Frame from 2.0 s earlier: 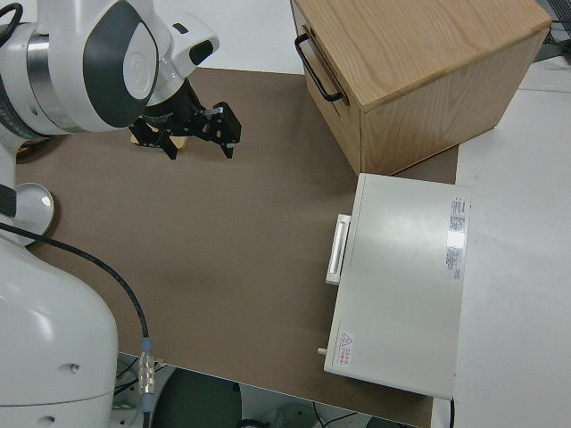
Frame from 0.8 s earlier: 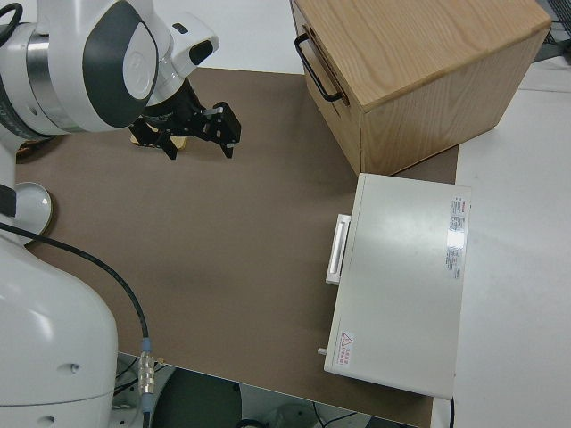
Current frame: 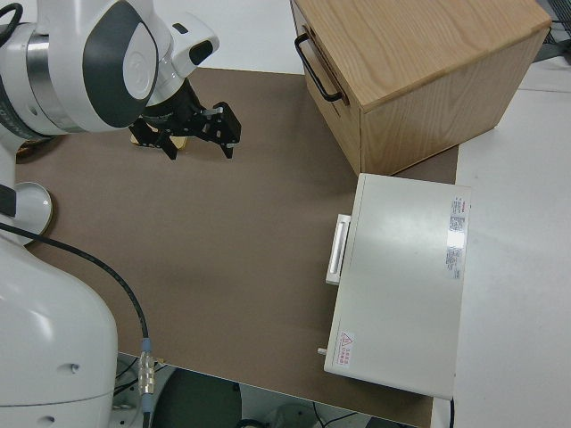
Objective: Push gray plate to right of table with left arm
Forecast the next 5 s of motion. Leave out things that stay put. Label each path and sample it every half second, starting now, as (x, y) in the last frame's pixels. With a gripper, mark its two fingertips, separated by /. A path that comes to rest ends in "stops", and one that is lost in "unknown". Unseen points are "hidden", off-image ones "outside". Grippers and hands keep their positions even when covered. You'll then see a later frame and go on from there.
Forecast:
gray plate: (21, 214) (39, 214) (73, 213) (107, 213) (141, 213) (168, 218) (189, 222) (196, 223) (203, 225) stops
left gripper: outside (16, 220)/(12, 223) (48, 222)/(43, 224) (81, 223)/(77, 225) (114, 226)/(110, 227) (141, 233)/(137, 235) (163, 237)/(157, 240) (174, 234)/(158, 243) (185, 231)/(160, 245) (153, 212)/(122, 223) (115, 191)/(78, 198)

